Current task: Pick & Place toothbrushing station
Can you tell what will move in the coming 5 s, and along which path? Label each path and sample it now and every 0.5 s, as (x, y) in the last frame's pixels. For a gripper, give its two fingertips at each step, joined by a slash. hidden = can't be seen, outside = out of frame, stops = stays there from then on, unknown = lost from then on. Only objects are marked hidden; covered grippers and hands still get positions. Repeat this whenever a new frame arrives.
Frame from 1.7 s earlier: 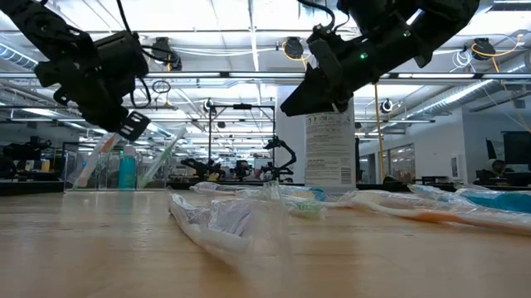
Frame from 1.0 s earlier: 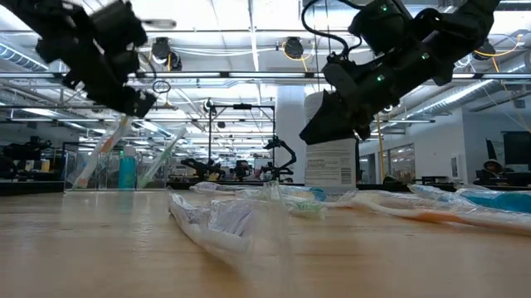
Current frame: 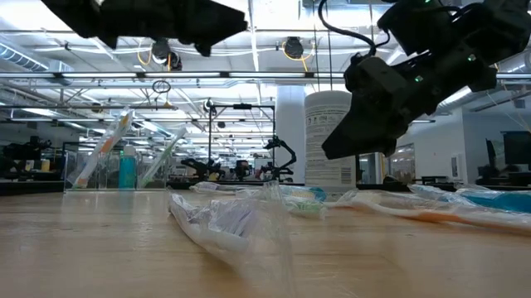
small blue mouthwash bottle: (304, 194) (304, 194) (304, 194) (304, 194) (304, 194) (294, 194) (278, 193) (265, 192) (253, 192) (241, 191) (244, 191)
wrapped green toothbrush: (282, 203) (282, 203) (282, 203) (282, 203) (282, 203) (282, 203) (284, 203) (288, 204) (293, 204) (299, 204) (300, 203)
robot's left gripper: (246, 25)/(243, 18) (295, 63)/(292, 57) (294, 140)/(288, 143) (283, 180)/(278, 187) (281, 183)/(275, 189) (273, 168)/(267, 176) (258, 183)/(245, 190) (253, 187)/(236, 192) (253, 188)/(236, 194) (253, 152)/(241, 159) (238, 190)/(223, 197)
robot's right gripper: (324, 142)/(328, 149) (327, 142)/(329, 149) (332, 150)/(335, 155) (334, 155)/(337, 158) (330, 170)/(334, 171) (300, 199)/(305, 198) (289, 195)/(293, 195) (287, 188)/(293, 189) (285, 186)/(291, 187) (261, 192)/(265, 191) (263, 196)/(268, 195)

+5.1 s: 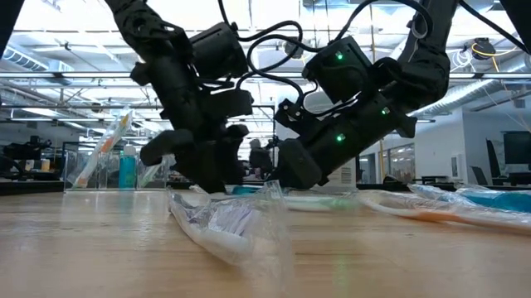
small blue mouthwash bottle: (245, 191) (247, 191) (197, 147) (142, 114) (117, 124) (118, 132) (115, 148) (112, 162) (111, 167) stops
wrapped green toothbrush: (300, 203) (299, 202) (259, 200) stops
robot's left gripper: (238, 193)/(223, 202) (235, 194)/(228, 197) (182, 135)/(175, 141) (125, 101)/(116, 105) (111, 108)/(102, 110) (114, 112)/(105, 113) (118, 129)/(108, 130) (128, 135)/(108, 138) (156, 115)/(138, 124) (180, 69)/(177, 76) (152, 104)/(152, 106)
robot's right gripper: (263, 196)/(268, 195) (264, 198)/(269, 197) (267, 201)/(271, 199) (265, 199)/(270, 198) (265, 199)/(270, 198) (265, 199)/(270, 198) (265, 199)/(270, 198) (265, 199)/(270, 198) (262, 195)/(267, 194) (258, 188)/(263, 186) (257, 186)/(262, 184)

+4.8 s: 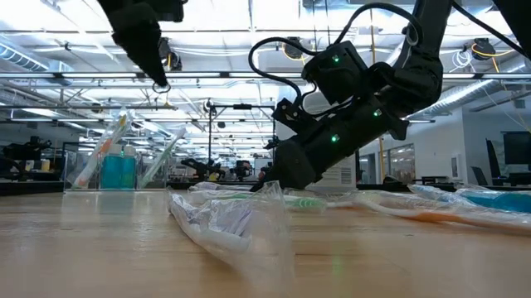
wrapped purple toothbrush: (232, 190) (232, 190) (232, 190) (232, 190) (232, 190) (232, 190) (241, 179) (222, 139) (180, 106) (162, 107) (162, 121)
robot's left gripper: (165, 88)/(166, 87) (141, 88)/(143, 88) (153, 103)/(157, 91) (178, 131)/(183, 123) (205, 156)/(214, 157) (201, 186)/(209, 190) (205, 189)/(207, 190) (192, 137)/(192, 137) (147, 72)/(146, 73) (132, 68)/(131, 69) (145, 90)/(143, 90)
robot's right gripper: (258, 187)/(263, 186) (241, 161)/(244, 160) (222, 152)/(225, 149) (232, 148)/(235, 144) (231, 144)/(235, 141) (238, 160)/(242, 156) (234, 159)/(237, 155) (223, 156)/(222, 148) (227, 166)/(227, 160) (240, 182)/(240, 176) (253, 195)/(252, 189)

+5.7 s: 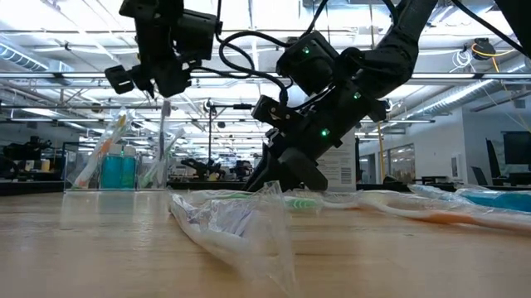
wrapped white and purple toothbrush: (226, 227) (226, 227) (226, 227) (226, 227) (226, 227) (226, 227) (209, 227) (207, 87) (147, 47) (110, 73) (96, 105)
robot's left gripper: (162, 92)/(151, 96) (144, 76)/(134, 82) (146, 79)/(141, 76) (170, 71)/(155, 66) (206, 83)/(177, 79) (249, 178)/(206, 188) (207, 240)/(166, 256) (204, 109)/(199, 109) outside (128, 65)/(129, 65) (106, 84)/(108, 84)
robot's right gripper: (254, 198)/(253, 192) (252, 194)/(251, 189) (273, 129)/(271, 127) (284, 103)/(281, 102) (343, 119)/(340, 122) (339, 127)/(339, 131) (353, 131)/(350, 135) (353, 131)/(350, 135) (351, 130)/(348, 134) (337, 119)/(334, 124) (334, 116)/(331, 121)

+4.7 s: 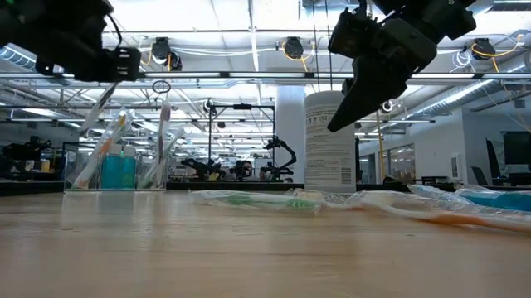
small blue mouthwash bottle: (111, 167) (111, 167) (111, 167) (111, 167) (117, 167) (131, 167) (138, 167) stops
wrapped purple toothbrush: (163, 142) (163, 142) (163, 142) (162, 142) (166, 143) (178, 143) (184, 142) stops
wrapped white and purple toothbrush: (102, 101) (92, 108) (90, 137) (90, 155) (96, 162) (109, 157) (115, 152) stops
clear acrylic organizer: (115, 168) (115, 168) (115, 168) (115, 168) (121, 168) (134, 168) (139, 169) stops
wrapped orange toothbrush: (103, 149) (103, 149) (103, 149) (103, 151) (108, 154) (121, 152) (128, 149) stops
small blue mouthwash bottle: (128, 168) (128, 168) (128, 168) (128, 168) (133, 168) (145, 168) (150, 168) stops
wrapped green toothbrush: (162, 158) (162, 158) (162, 158) (161, 158) (168, 158) (181, 157) stops
robot's left gripper: (121, 78)/(122, 78) (101, 89)/(103, 89) (105, 112)/(107, 112) (112, 138)/(114, 138) (107, 143)/(112, 146) (119, 137)/(129, 140) (137, 111)/(147, 112) (199, 63)/(203, 57) (200, 62)/(203, 56) (195, 66)/(199, 61) (195, 67)/(198, 62)
robot's right gripper: (334, 116)/(331, 121) (334, 116)/(331, 121) (325, 108)/(322, 113) (326, 109)/(322, 112) (320, 112)/(317, 115) (294, 85)/(294, 90) (294, 97)/(293, 102) (275, 115)/(276, 118) (238, 140)/(242, 145) (224, 188)/(233, 193) (210, 151)/(219, 159)

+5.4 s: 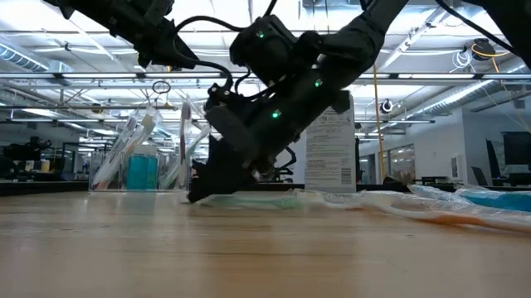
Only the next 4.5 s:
wrapped green toothbrush: (242, 201) (262, 154) (281, 106) (290, 89) (289, 89) (288, 89) (277, 92) (237, 78) (198, 86) (159, 93)
robot's left gripper: (195, 67)/(198, 62) (195, 67)/(198, 62) (194, 74)/(192, 68) (230, 87)/(234, 76) (241, 83)/(244, 71) (245, 72)/(246, 67) (244, 68)/(244, 66) (202, 46)/(202, 45) (158, 22)/(159, 21) (154, 61)/(155, 61)
robot's right gripper: (209, 203)/(218, 205) (217, 193)/(218, 193) (238, 96)/(239, 96) (260, 85)/(260, 84) (259, 77)/(260, 77) (258, 73)/(259, 72) (256, 70)/(258, 65) (284, 21)/(289, 17) (288, 21)/(293, 18) (288, 21)/(294, 19)

